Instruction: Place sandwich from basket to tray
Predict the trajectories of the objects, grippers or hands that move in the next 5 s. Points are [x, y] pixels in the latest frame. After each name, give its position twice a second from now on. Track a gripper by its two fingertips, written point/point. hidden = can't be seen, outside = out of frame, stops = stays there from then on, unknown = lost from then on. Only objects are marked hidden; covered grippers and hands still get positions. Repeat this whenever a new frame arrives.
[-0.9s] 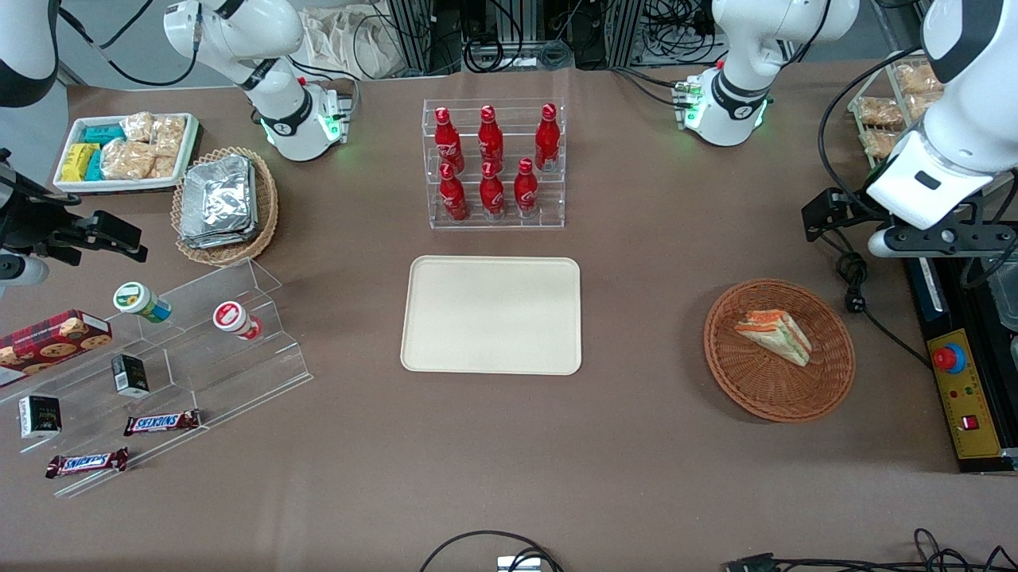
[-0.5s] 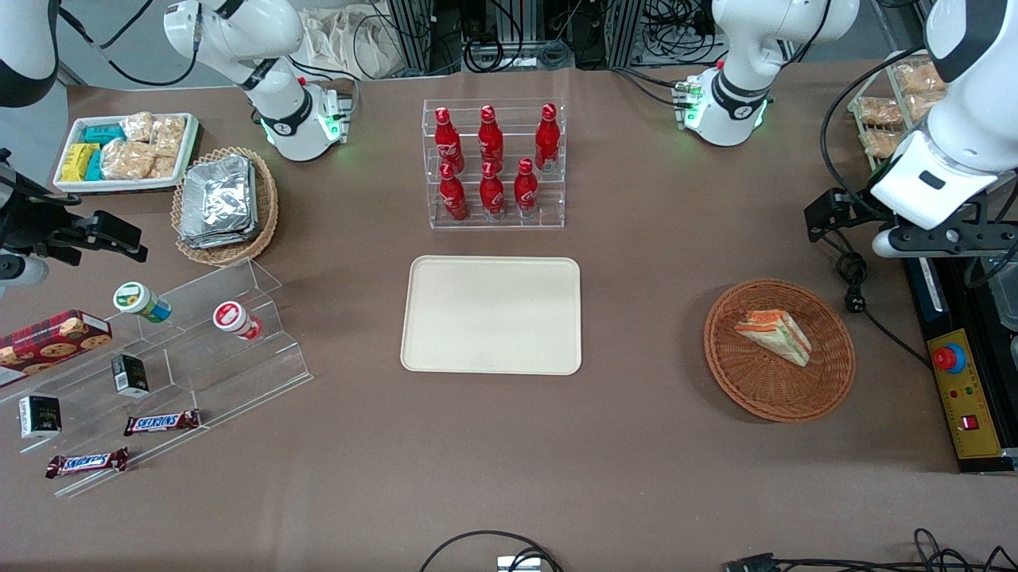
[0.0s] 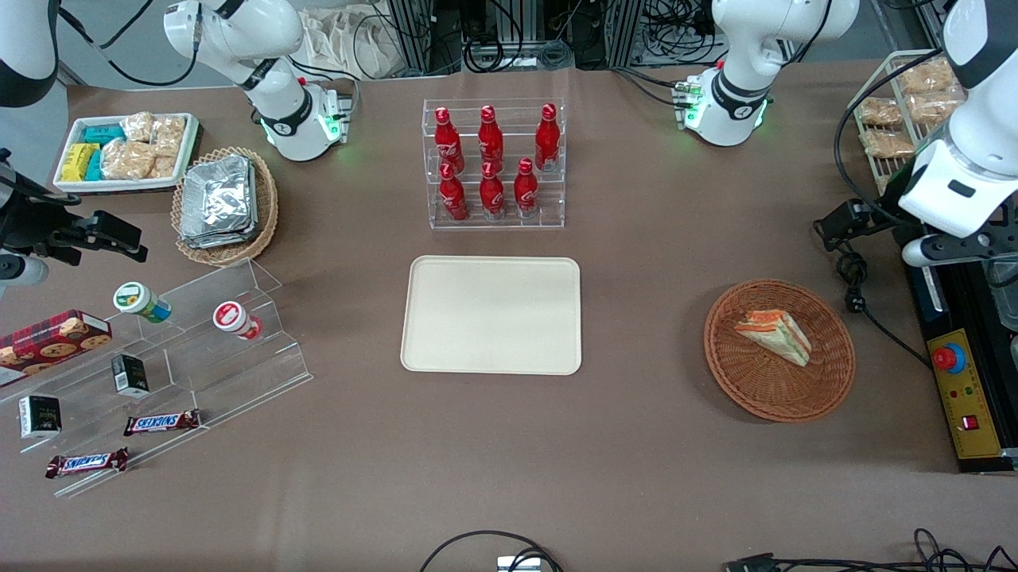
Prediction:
wrapped triangular sandwich: [775, 335] [775, 335] [775, 335] [775, 335] [775, 335] [775, 335] [781, 335] [808, 325] [796, 301] [717, 290] [662, 305]
gripper: [829, 247]/[892, 238] [803, 303]/[844, 271] [790, 327]/[820, 294] [777, 335]/[804, 304] [769, 342]/[796, 312] [767, 338]/[786, 317] [776, 332]/[785, 324] [818, 318]/[826, 315] [808, 279]/[818, 279] [698, 255]/[708, 257] [607, 279]/[616, 280]

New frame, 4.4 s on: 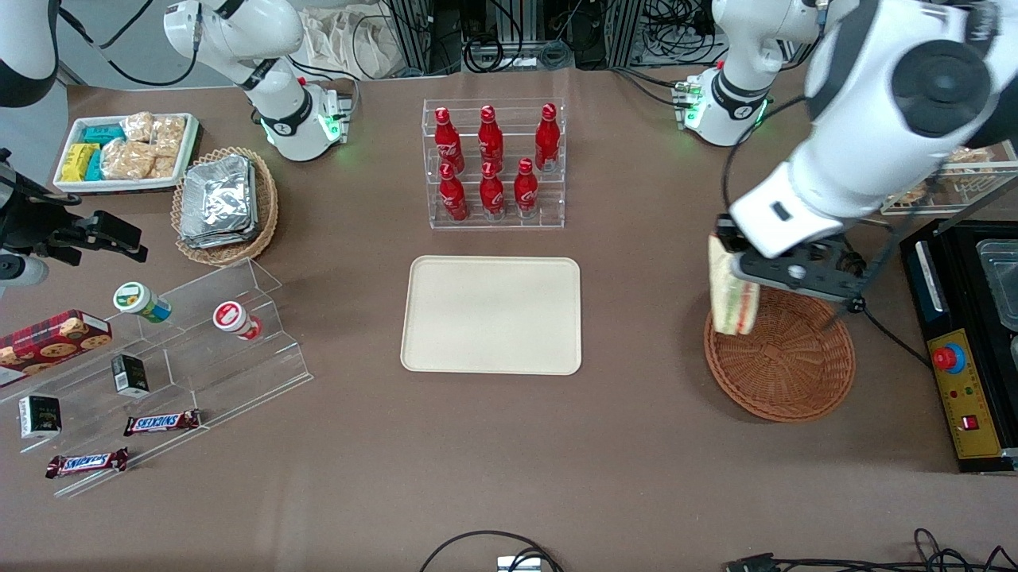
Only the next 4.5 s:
wrapped triangular sandwich: [733, 286] [678, 301] [623, 316] [568, 331] [561, 324] [557, 321] stops
gripper: [736, 261]/[745, 263] [627, 267]/[636, 268] [569, 298]/[577, 298] [560, 306]/[567, 307] [553, 301]/[560, 303] [550, 301]/[557, 302] [550, 301]/[557, 303] [539, 304]/[560, 308] [538, 311]/[585, 316] [692, 330]/[748, 325]

